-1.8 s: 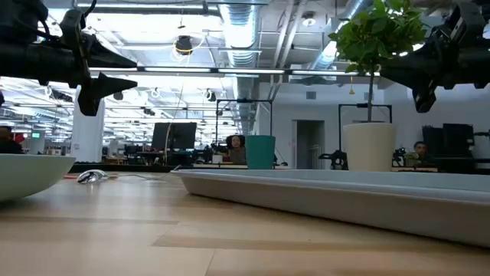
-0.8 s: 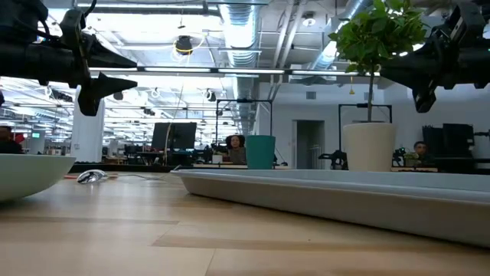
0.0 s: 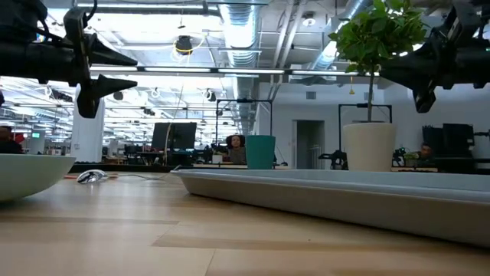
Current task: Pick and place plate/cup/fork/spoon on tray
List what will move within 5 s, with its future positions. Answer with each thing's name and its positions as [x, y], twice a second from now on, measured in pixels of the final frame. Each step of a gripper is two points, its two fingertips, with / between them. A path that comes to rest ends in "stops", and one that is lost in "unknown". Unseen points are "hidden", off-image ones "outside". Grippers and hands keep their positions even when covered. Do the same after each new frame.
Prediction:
teal cup: [260, 153] [260, 153] [260, 153] [260, 153] [260, 153] [260, 153] [260, 153] [273, 130] [289, 101] hidden hidden
robot's left gripper: [137, 84]/[138, 66] [136, 46]/[131, 25] outside [144, 38]/[149, 17] [141, 34]/[145, 13] [137, 39]/[142, 18] [134, 48]/[140, 29] [133, 51]/[140, 33] [132, 53]/[140, 36] stops
robot's right gripper: [379, 67]/[377, 75] [380, 56]/[378, 67] outside [296, 28]/[298, 35] [238, 51]/[242, 57] [263, 106]/[266, 107] [257, 126]/[258, 126] [264, 141]/[264, 141] [286, 84]/[286, 84] [416, 38]/[416, 38] outside

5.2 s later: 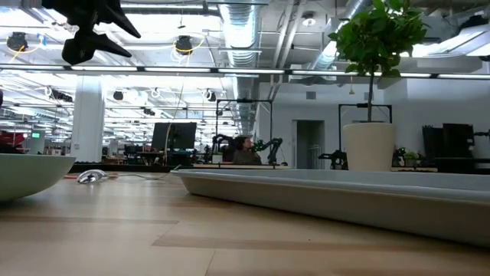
robot's left gripper: [131, 56]/[139, 40] [131, 57]/[139, 41] [131, 57]/[139, 41] [131, 57]/[139, 41] [130, 53]/[137, 35] [116, 63]/[120, 43] [95, 110]/[104, 102] [105, 133]/[111, 129] [88, 159]/[103, 160] [97, 163]/[113, 164] [101, 174]/[114, 174]
robot's right gripper: outside outside outside outside outside outside outside [441, 54]/[448, 69] [432, 61]/[440, 74] [433, 81]/[440, 89] [429, 81]/[435, 89]

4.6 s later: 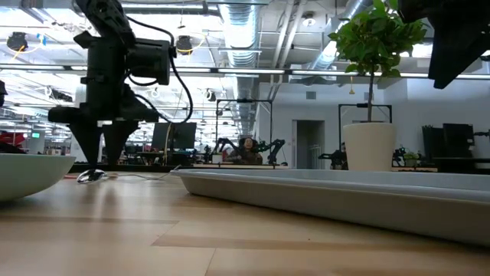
metal spoon with orange handle: [95, 176] [95, 176] [96, 175] [134, 150] [164, 130] hidden hidden hidden hidden hidden hidden
robot's left gripper: [95, 165]/[111, 166] [102, 174]/[113, 174] [109, 173]/[109, 173] [118, 167]/[118, 167] [197, 111]/[197, 111] [256, 15]/[257, 15] outside outside outside outside outside
robot's right gripper: [433, 82]/[440, 89] [428, 81]/[435, 89] [428, 81]/[435, 89] [426, 79]/[432, 88] [390, 68]/[398, 80] [347, 7]/[359, 31] outside outside outside outside outside

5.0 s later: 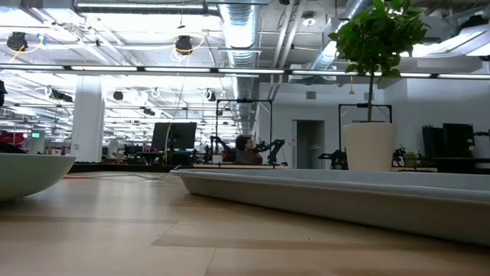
metal spoon with orange handle: hidden hidden hidden [322, 136] [295, 147] [284, 162] [279, 168] [275, 169] [272, 170] [273, 173] [275, 176]
robot's left gripper: outside outside [214, 36]/[215, 35] [193, 38]/[193, 38] [189, 44]/[189, 43] [186, 46]/[187, 46] stops
robot's right gripper: outside outside [332, 28]/[332, 28] [347, 98]/[347, 98] [326, 138]/[326, 138] [315, 158]/[315, 158] [309, 162]/[309, 163] [306, 165]/[306, 166] [304, 167]/[304, 168] [312, 176]/[313, 177] [311, 177]/[312, 179]

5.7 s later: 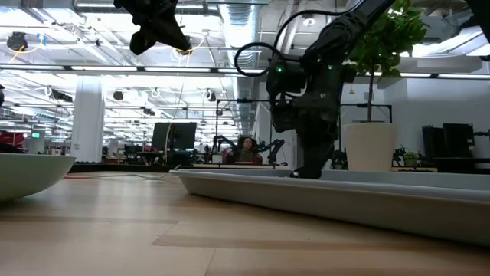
metal spoon with orange handle: [278, 180] [295, 176] [289, 176] [277, 178] [277, 176] [280, 179] stops
robot's right gripper: [315, 181]/[315, 183] [329, 176]/[329, 176] [319, 171]/[318, 171] [314, 179]/[313, 179] [316, 181]/[314, 182] [313, 172]/[307, 176] [282, 157]/[277, 160] [239, 158]/[238, 159] [236, 174]/[236, 174] [235, 178]/[235, 178] [238, 181]/[238, 181]

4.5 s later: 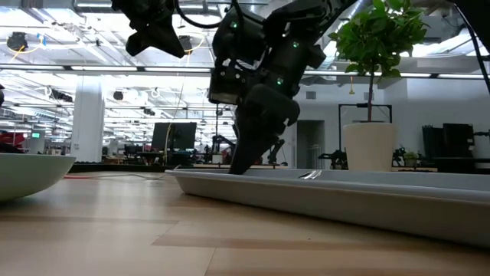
metal fork with red handle: [116, 176] [116, 176] [116, 176] [116, 176] [116, 176] [116, 176] [116, 176] [119, 170] [135, 149] [158, 119] [182, 89]
robot's left gripper: [182, 57]/[182, 56] [182, 57]/[182, 56] [182, 57]/[182, 56] [181, 58]/[181, 57] [149, 99]/[155, 96] [118, 156]/[123, 155] [110, 178]/[113, 179] [114, 177]/[115, 177] [133, 149]/[133, 149] [159, 101]/[159, 101] [185, 91]/[185, 91]
robot's right gripper: [235, 178]/[235, 178] [238, 181]/[238, 181] [240, 182]/[240, 182] [240, 147]/[239, 149] [238, 107]/[239, 114] [239, 106]/[239, 115] [241, 108]/[242, 116] [255, 105]/[258, 115] [259, 115]/[260, 122] [261, 93]/[261, 94] [261, 43]/[269, 65]

